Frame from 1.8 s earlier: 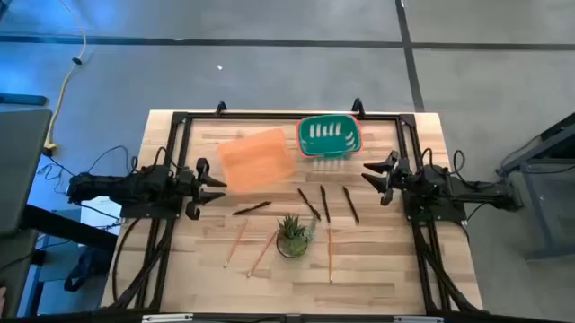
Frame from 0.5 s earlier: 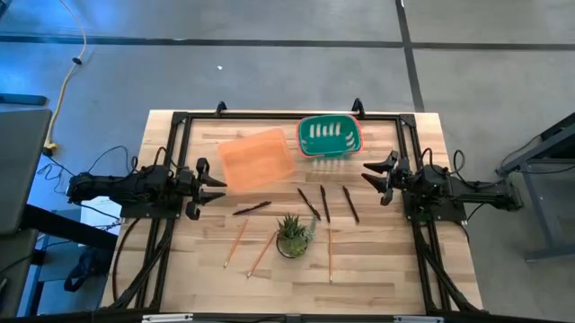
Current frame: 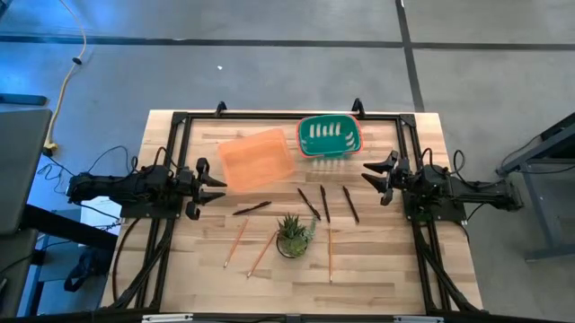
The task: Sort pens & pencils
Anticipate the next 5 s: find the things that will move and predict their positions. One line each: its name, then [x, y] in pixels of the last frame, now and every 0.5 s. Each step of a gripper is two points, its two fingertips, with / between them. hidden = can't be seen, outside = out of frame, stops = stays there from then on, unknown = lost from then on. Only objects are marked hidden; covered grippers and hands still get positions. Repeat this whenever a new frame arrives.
robot's left gripper: [227, 187]/[226, 194] [227, 187]/[226, 194] [220, 181]/[217, 187] [203, 167]/[197, 172] [197, 163]/[191, 168] [209, 172]/[203, 176] [216, 179]/[211, 181] [222, 195]/[217, 195] [226, 190]/[219, 193] [231, 194]/[225, 197] [236, 201]/[232, 204]
robot's right gripper: [361, 174]/[362, 166] [361, 174]/[362, 166] [362, 170]/[364, 162] [363, 169]/[362, 167] [366, 164]/[363, 165] [364, 173]/[361, 172] [364, 180]/[361, 179] [381, 168]/[375, 163] [390, 163]/[385, 156] [383, 166]/[380, 157] [362, 171]/[361, 162]

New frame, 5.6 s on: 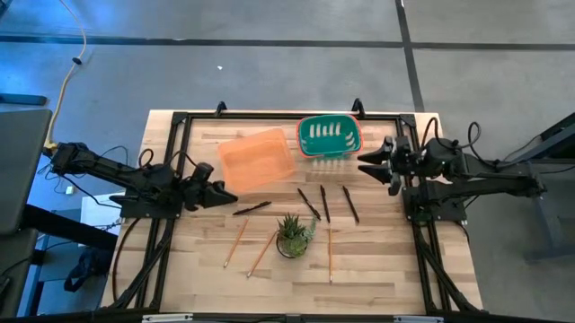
robot's left gripper: [238, 200]/[235, 201] [239, 221]/[238, 223] [239, 225]/[242, 228] [239, 235]/[245, 239] [232, 241]/[238, 244] [231, 241]/[237, 245] [235, 242]/[241, 245] stops

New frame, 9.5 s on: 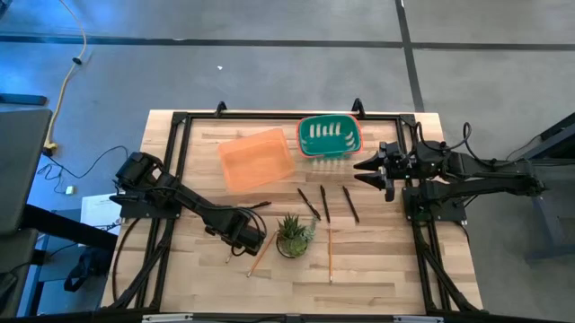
orange pencil: [238, 239] [238, 239] [240, 238] [243, 235] [248, 227] [252, 202] [250, 170] [253, 154] [255, 146] [255, 150] [256, 155]
robot's left gripper: [236, 240]/[236, 240] [237, 239]/[237, 239] [239, 240]/[239, 240] [241, 238]/[241, 238] [243, 227]/[243, 227] [245, 202]/[245, 202] [250, 171]/[250, 171] [253, 148]/[254, 148] [252, 145]/[252, 145] [251, 155]/[251, 155] [253, 157]/[253, 157]

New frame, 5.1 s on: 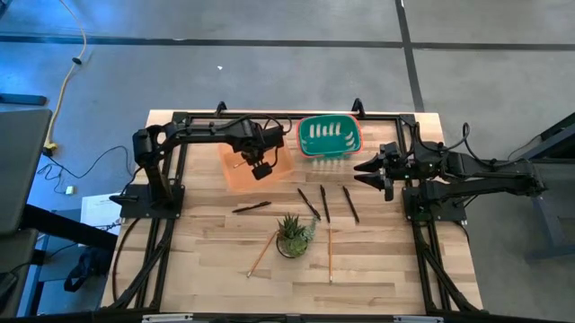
orange pencil: [256, 156] [255, 157] [255, 161] [256, 162] [256, 163] [256, 163] [257, 170] stops
robot's left gripper: [253, 157]/[253, 157] [253, 158]/[253, 158] [251, 163]/[251, 163] [252, 165]/[252, 165] [252, 165]/[252, 165] [252, 165]/[253, 166] [254, 166]/[255, 168] [253, 168]/[254, 170] [260, 157]/[261, 159] [262, 167]/[263, 169] [258, 181]/[259, 183]

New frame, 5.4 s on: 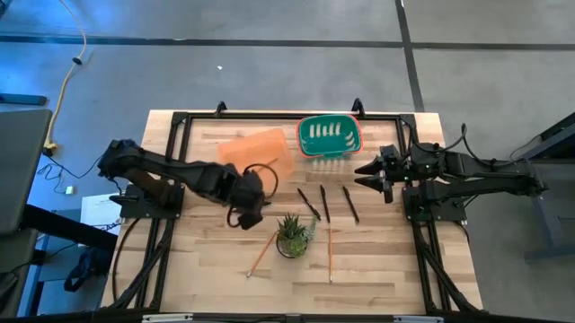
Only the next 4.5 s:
robot's left gripper: [248, 196]/[250, 198] [242, 208]/[243, 211] [230, 222]/[232, 225] [237, 234]/[239, 235] [246, 242]/[248, 243] [253, 250]/[255, 251] [252, 249]/[258, 251] [253, 251]/[262, 256] stops
robot's right gripper: [354, 180]/[354, 172] [354, 181]/[354, 174] [351, 192]/[352, 188] [340, 198]/[342, 194] [343, 208]/[343, 202] [345, 210]/[344, 204] stops

